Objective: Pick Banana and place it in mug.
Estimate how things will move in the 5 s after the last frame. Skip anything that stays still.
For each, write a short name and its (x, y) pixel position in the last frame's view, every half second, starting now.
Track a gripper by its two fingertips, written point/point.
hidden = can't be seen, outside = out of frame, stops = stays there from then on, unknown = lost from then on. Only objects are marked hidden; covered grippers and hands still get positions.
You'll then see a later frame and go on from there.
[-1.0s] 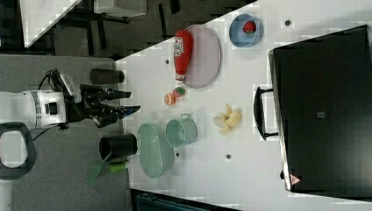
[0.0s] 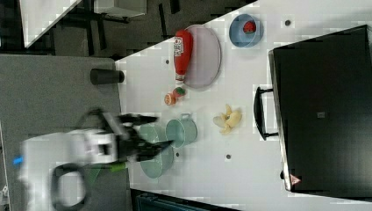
peeled yellow toy banana: (229, 119) (229, 119) (229, 120) (227, 119) (213, 116) (200, 113) (184, 118) (167, 127) (149, 136) (161, 137) (178, 137)
black robot gripper: (158, 119)/(174, 142) (187, 116)/(202, 135) (212, 114)/(226, 131) (216, 118)/(227, 132) (204, 117)/(213, 127) (192, 116)/(199, 123) (176, 121)/(183, 128) (159, 129)/(165, 136) (142, 137)/(147, 144) (147, 135)/(153, 147) (156, 131)/(164, 148)

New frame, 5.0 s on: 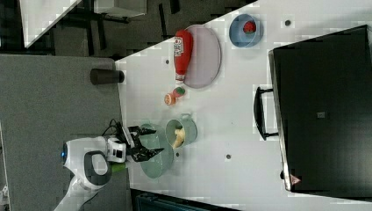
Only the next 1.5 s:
black robot gripper: (157, 131)/(164, 149) (146, 127)/(154, 151) (134, 124)/(143, 154) (123, 120)/(132, 156)

